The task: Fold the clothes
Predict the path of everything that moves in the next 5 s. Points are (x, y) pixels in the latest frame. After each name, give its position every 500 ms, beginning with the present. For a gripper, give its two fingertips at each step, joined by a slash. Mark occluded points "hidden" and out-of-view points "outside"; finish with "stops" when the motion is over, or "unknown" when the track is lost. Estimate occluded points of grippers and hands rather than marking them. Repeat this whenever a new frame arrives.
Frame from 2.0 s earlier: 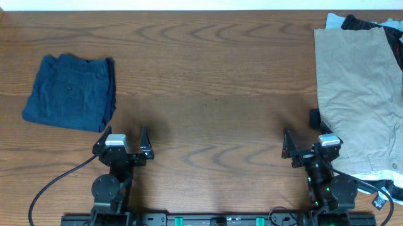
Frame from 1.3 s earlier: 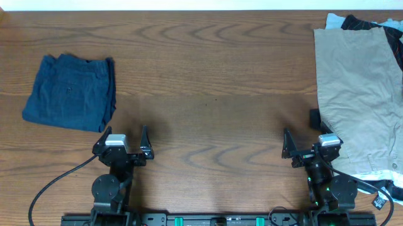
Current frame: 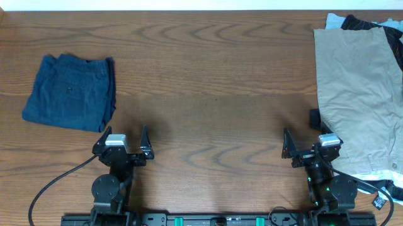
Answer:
khaki shorts: (364, 105) (364, 105) (364, 105) (364, 105) (364, 105) (364, 105) (364, 105) (356, 104) (332, 108) (298, 120) (298, 120)
robot's left gripper: (112, 127)/(145, 128) (113, 128)/(145, 128) (119, 135)/(149, 135) (118, 138)/(150, 136) (119, 139)/(151, 137) (119, 139)/(151, 137) (119, 139)/(151, 137) (119, 139)/(151, 137) (119, 138)/(151, 136) (130, 138)/(160, 138) (155, 143)/(180, 142)
robot's right gripper: (286, 129)/(319, 123) (286, 129)/(319, 123) (288, 129)/(321, 126) (294, 126)/(328, 128) (318, 131)/(337, 135) (322, 134)/(338, 138) (328, 137)/(329, 137) (326, 115)/(326, 115) (241, 102)/(241, 102) (218, 119)/(245, 107) (268, 118)/(301, 118)

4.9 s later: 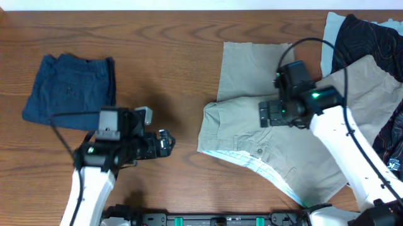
khaki shorts: (298, 120) (298, 120) (286, 122) (235, 125) (213, 120) (204, 119) (204, 119) (205, 113) (206, 103) (201, 92) (201, 92)
robot's left gripper: (149, 143)/(175, 142) (186, 146)/(208, 149) (192, 169)/(193, 169) (135, 130)/(136, 130) (88, 77)/(113, 63) (120, 135)/(145, 119) (131, 136)/(153, 122) (138, 127)/(147, 121) (141, 82)/(142, 81) (132, 118)/(155, 104) (122, 141)/(148, 126)
robot's right gripper: (263, 117)/(295, 116) (275, 119)/(308, 121) (275, 119)/(308, 121) (253, 90)/(279, 88) (257, 104)/(286, 104) (271, 120)/(302, 125) (280, 122)/(311, 131) (280, 122)/(311, 131) (280, 122)/(311, 131) (278, 123)/(309, 133) (270, 134)/(298, 148)

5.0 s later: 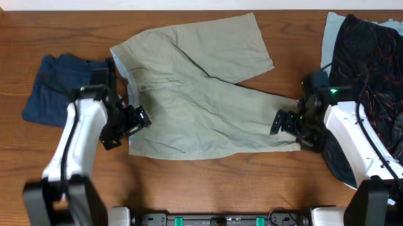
khaki shorts: (201, 92) (201, 92) (201, 92) (201, 92) (201, 98) (201, 105) (203, 107) (206, 106) (206, 103) (203, 102) (201, 102)
robot's left gripper: (122, 141)/(148, 126) (132, 160)/(155, 143) (134, 155)/(155, 138) (137, 156)/(153, 143) (144, 160)/(145, 159) (144, 168)/(145, 168) (147, 168)/(147, 168) (136, 136)/(136, 136) (128, 128)/(129, 127) (111, 144)/(131, 121) (119, 148)/(140, 128)
robot's right gripper: (270, 134)/(298, 148) (264, 137)/(284, 155) (278, 146)/(278, 147) (278, 147)/(278, 147) (278, 147)/(278, 147) (298, 134)/(298, 134) (326, 112)/(326, 112) (298, 66)/(298, 66) (262, 54)/(262, 54) (244, 66)/(268, 68) (263, 99)/(266, 99)

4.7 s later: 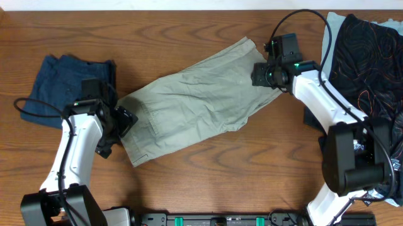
khaki shorts: (201, 102) (201, 102) (202, 102) (203, 101) (203, 101) (208, 106) (224, 116) (221, 116) (209, 118) (194, 112) (191, 109)
robot's left gripper: (112, 146)/(131, 123) (123, 147)/(143, 128) (133, 136)/(143, 127) (137, 138)/(144, 132) (137, 138)/(144, 132) (138, 141)/(146, 135) (136, 143)/(152, 131) (154, 136)/(157, 135) (141, 132)/(141, 131) (137, 106)/(138, 105) (142, 99)/(143, 99)
robot's right gripper: (253, 77)/(267, 78) (280, 113)/(281, 113) (284, 108)/(289, 109) (261, 82)/(271, 83) (264, 87)/(275, 88) (281, 102)/(281, 102) (296, 116)/(299, 116) (267, 104)/(269, 105) (233, 120)/(233, 120) (191, 146)/(194, 144) (188, 144)/(193, 141)

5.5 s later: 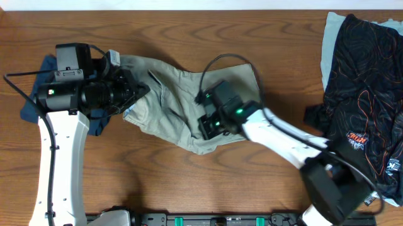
khaki shorts: (189, 102) (189, 105) (194, 102) (198, 102) (201, 101) (204, 99) (207, 100) (211, 104) stops
robot's left gripper: (148, 89)/(148, 88) (152, 87)/(153, 87) (152, 89)/(153, 89) (155, 89)/(156, 89) (169, 80)/(170, 80) (197, 78)/(198, 77) (222, 85)/(231, 81) (164, 80)/(182, 73) (157, 91)/(181, 87) (164, 101)/(186, 97) (173, 95)/(195, 92)
robot's right gripper: (198, 130)/(198, 130) (178, 147)/(180, 146) (231, 119)/(236, 119) (274, 110)/(280, 110) (271, 118)/(274, 118) (250, 128)/(253, 128) (239, 134)/(253, 133) (272, 127)/(289, 130) (250, 119)/(264, 119) (250, 106)/(257, 107) (253, 99)/(271, 101)

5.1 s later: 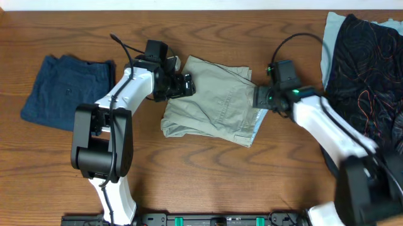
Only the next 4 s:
khaki shorts: (212, 102) (213, 102) (156, 82) (95, 85) (81, 88) (81, 89) (80, 90) (79, 93) (71, 96)
folded navy shorts: (71, 94) (71, 94) (71, 94) (68, 98) (67, 99) (67, 99) (67, 100) stops
robot's left gripper: (174, 94)/(195, 91) (186, 94)/(187, 94) (145, 71)/(146, 71) (45, 85)/(46, 85) (34, 115)/(48, 91) (33, 81)/(54, 58) (65, 122)/(82, 99) (64, 129)/(78, 105) (90, 86)/(116, 72)
robot's right gripper: (255, 96)/(274, 97) (265, 100)/(285, 101) (265, 103)/(286, 105) (265, 103)/(286, 105) (265, 105)/(287, 107) (265, 105)/(288, 107) stops

